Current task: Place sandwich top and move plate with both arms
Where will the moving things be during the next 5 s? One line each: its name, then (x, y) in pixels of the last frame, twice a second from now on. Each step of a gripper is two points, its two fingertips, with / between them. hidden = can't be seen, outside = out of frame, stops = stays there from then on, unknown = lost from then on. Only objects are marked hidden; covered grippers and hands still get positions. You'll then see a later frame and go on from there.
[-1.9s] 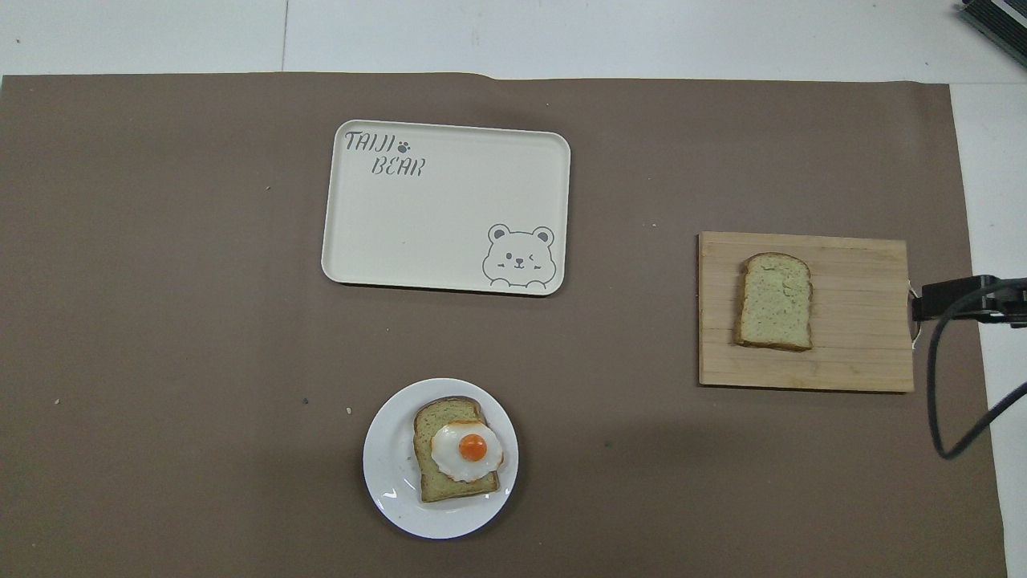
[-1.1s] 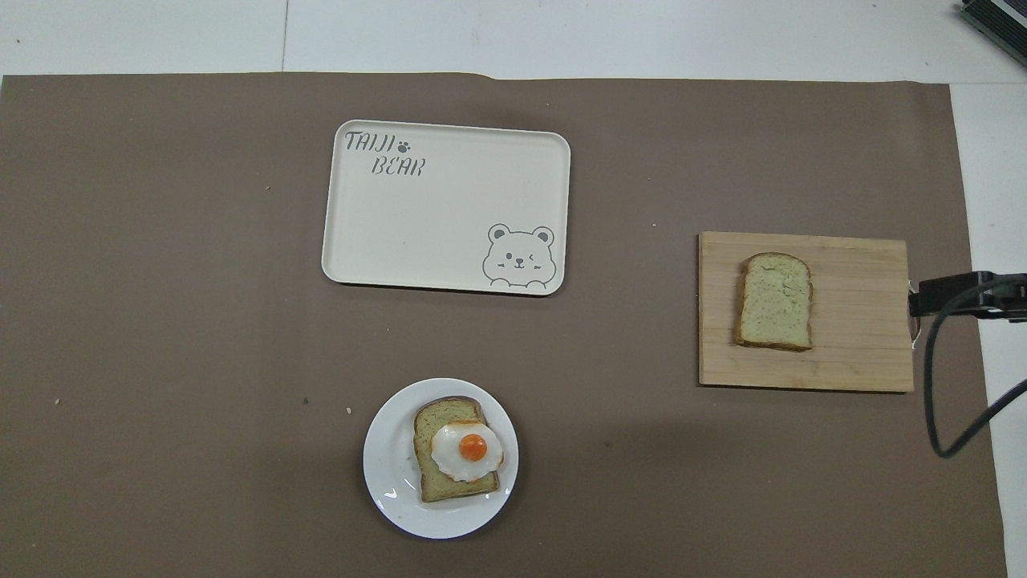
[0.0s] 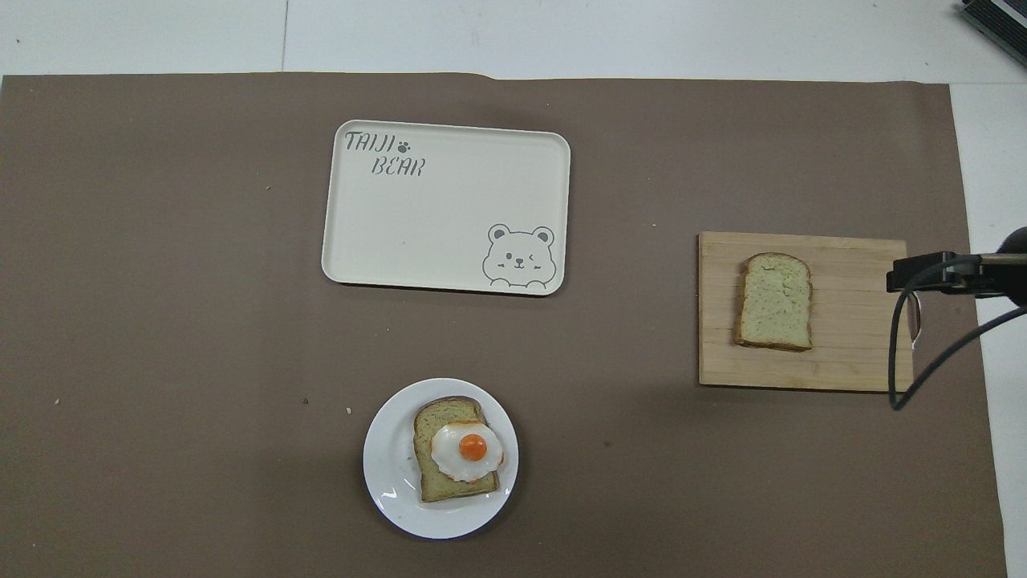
plain bread slice: (775, 302) (775, 302) (775, 302) (775, 302) (775, 302) (775, 302) (775, 302) (770, 299) (766, 292) (768, 286) (721, 301)
robot's right gripper: (978, 288)/(894, 282) (923, 261)/(850, 256) (903, 254)/(837, 245) (882, 255)/(822, 245) (862, 260)/(807, 253) (843, 297)/(794, 286) (832, 306)/(786, 296) (804, 302)/(791, 299) (791, 292)/(787, 291) (805, 281)/(800, 280) (772, 296)/(767, 296)

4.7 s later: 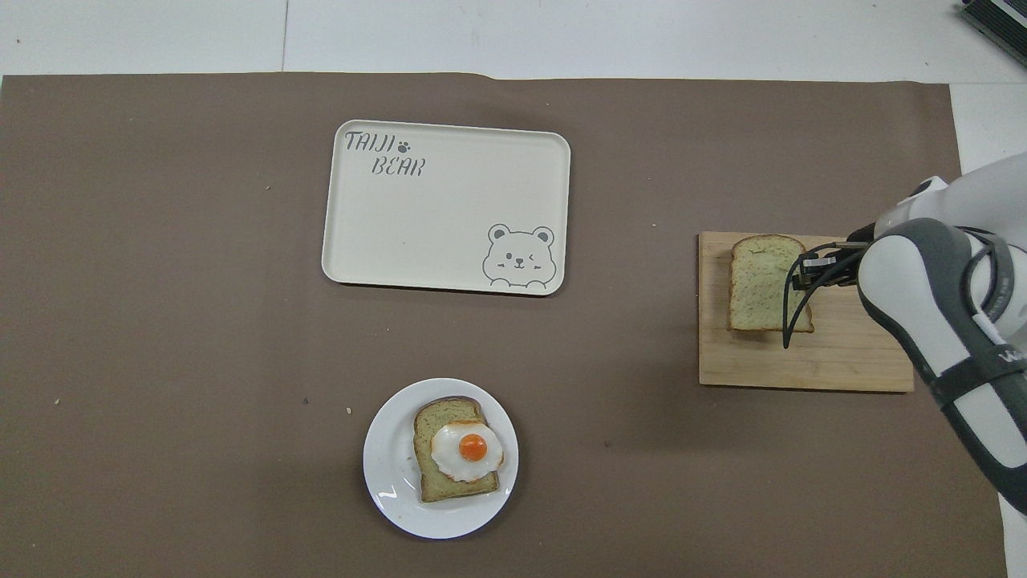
plain bread slice: (770, 284) (687, 312) (593, 357) (527, 384) (443, 430) (429, 444) stops
robot's right gripper: (805, 282)/(800, 282) (728, 304)/(723, 304) (625, 343)/(620, 344) (519, 389)/(514, 389) (456, 433)/(451, 433) (464, 438)/(453, 439) (521, 371)/(465, 370) (644, 307)/(578, 302) (736, 283)/(664, 267) (846, 276)/(768, 258) (984, 280)/(893, 269)

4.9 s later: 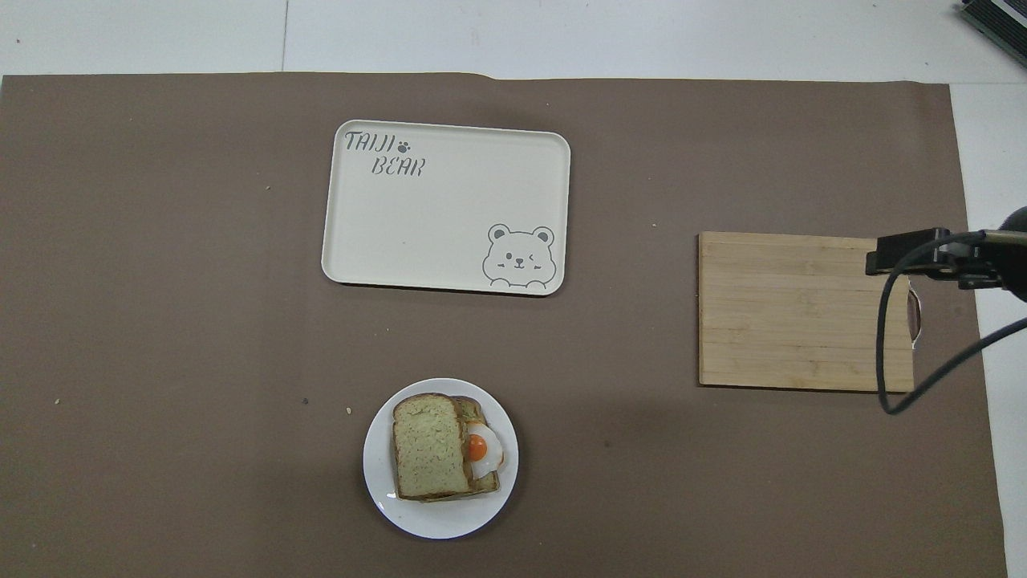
robot's left gripper: outside (44, 381)/outside (195, 391)/(139, 390) (288, 407)/(245, 403) (319, 426)/(285, 420) (365, 443)/(335, 437) (374, 448)/(348, 442) (389, 447)/(369, 443) (395, 454)/(378, 450) stops
robot's right gripper: (964, 277)/(876, 264) (1002, 282)/(907, 274) stops

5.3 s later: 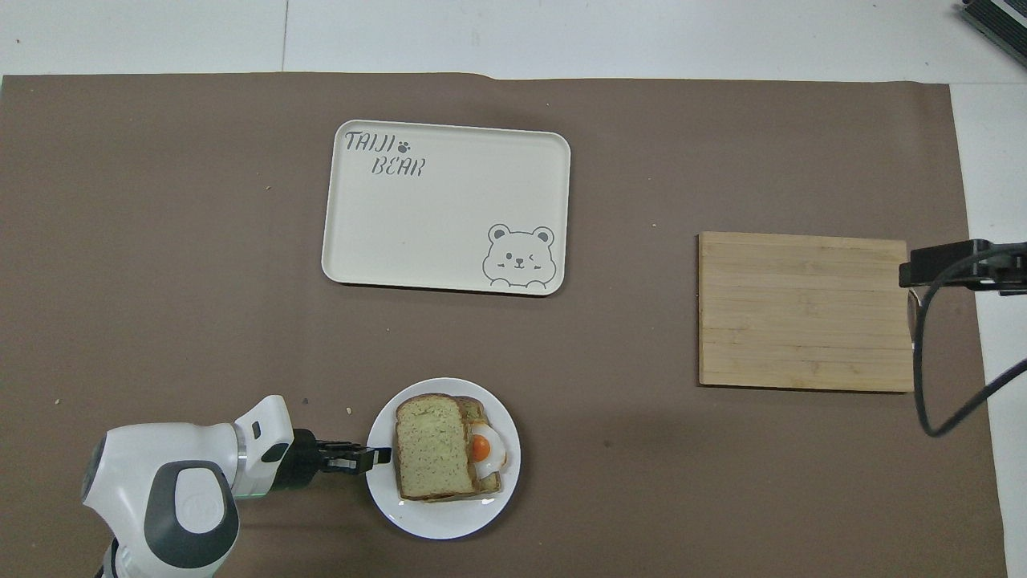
plain bread slice: (435, 446) (437, 446) (439, 432) (420, 343) (385, 229) (388, 173) (416, 163) (438, 170) (454, 183) stops
round white plate: (444, 458) (446, 457) (444, 445) (427, 358) (395, 244) (397, 187) (423, 175) (444, 181) (461, 194) stops
bread slice with fried egg: (461, 450) (464, 449) (463, 437) (445, 350) (412, 237) (413, 182) (439, 171) (459, 177) (475, 189) stops
robot's left gripper: (389, 451)/(386, 450) (391, 447)/(388, 446) (377, 404)/(375, 403) (360, 321)/(359, 321) (325, 222)/(324, 223) (339, 186)/(338, 187) (367, 176)/(366, 177) (388, 182)/(387, 183) (406, 195)/(402, 197) (386, 192)/(371, 199) (325, 180)/(277, 177)

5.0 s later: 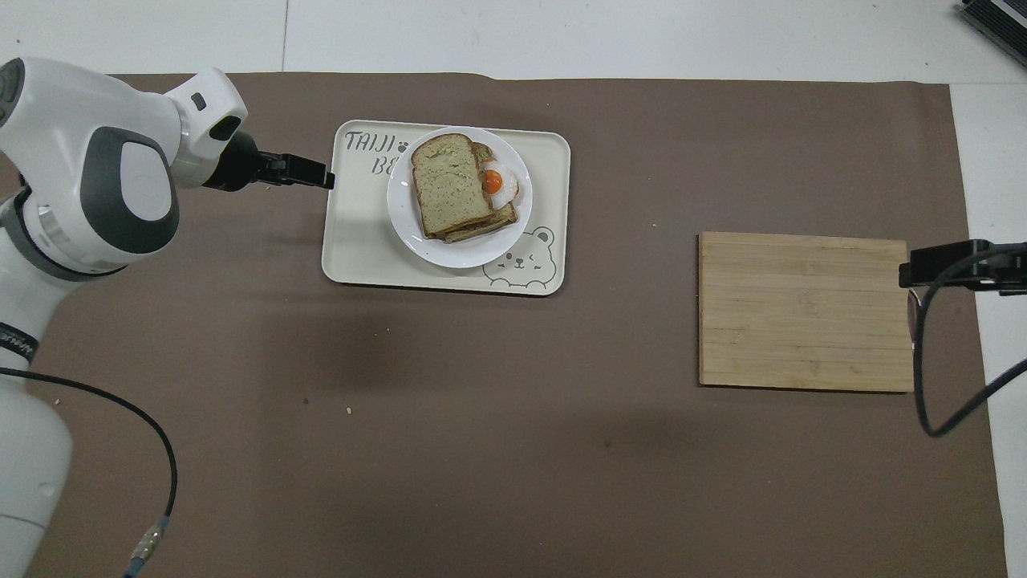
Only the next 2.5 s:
robot's left gripper: (329, 180)/(281, 178) (194, 173)/(122, 154) (51, 251)/outside (26, 288)/outside outside outside

